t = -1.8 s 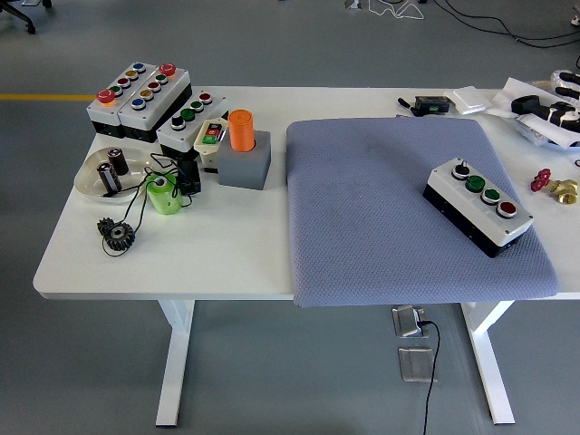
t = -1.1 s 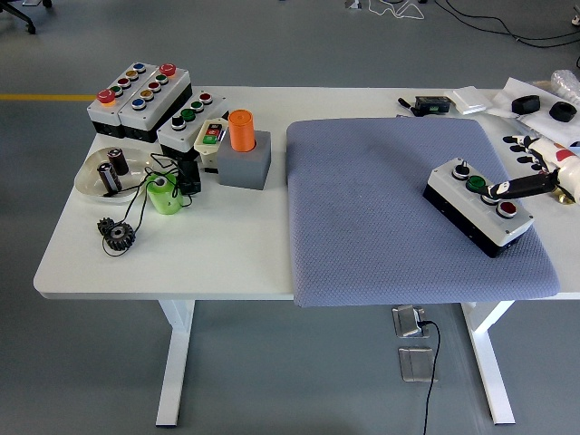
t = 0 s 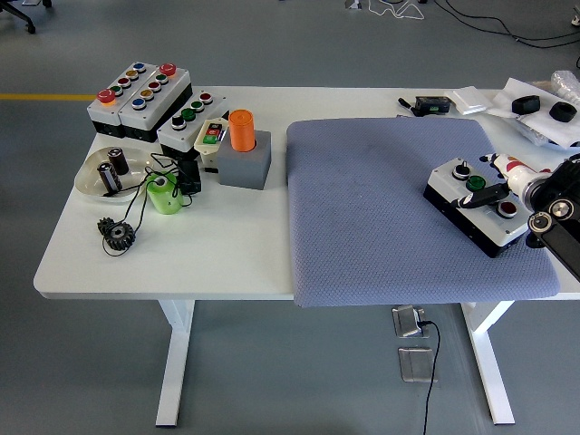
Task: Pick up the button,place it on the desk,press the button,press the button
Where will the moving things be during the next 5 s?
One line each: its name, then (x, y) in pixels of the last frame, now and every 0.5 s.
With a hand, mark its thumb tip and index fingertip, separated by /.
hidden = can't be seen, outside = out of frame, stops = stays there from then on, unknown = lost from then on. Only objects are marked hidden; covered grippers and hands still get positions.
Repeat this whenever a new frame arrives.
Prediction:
white and black four-button control box: (478, 207) (478, 207) (483, 206) (486, 199) (466, 178) (412, 197) (414, 209) (420, 213) (427, 217) stops
white and black five-fingered robot hand: (451, 204)/(479, 159) (451, 208)/(481, 164) (456, 212)/(488, 167) (459, 210)/(493, 163) (444, 196)/(469, 144) (398, 225)/(390, 168) (401, 237)/(390, 180) (408, 239)/(395, 184) (414, 242)/(401, 188) (417, 243)/(404, 188) (424, 223)/(413, 164)

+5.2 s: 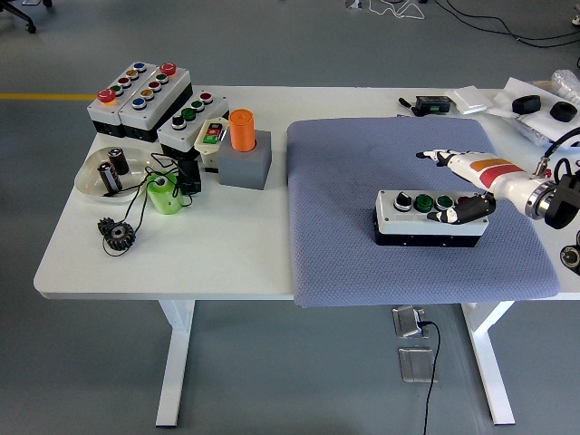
white and black five-fingered robot hand: (427, 216)/(416, 155) (468, 180)/(471, 135) (467, 208)/(469, 188) (462, 212)/(466, 195) (461, 218)/(466, 201) (454, 216)/(459, 199) (441, 213)/(445, 196) (432, 223)/(440, 203) (449, 203)/(441, 183) (546, 105)/(526, 67) outside

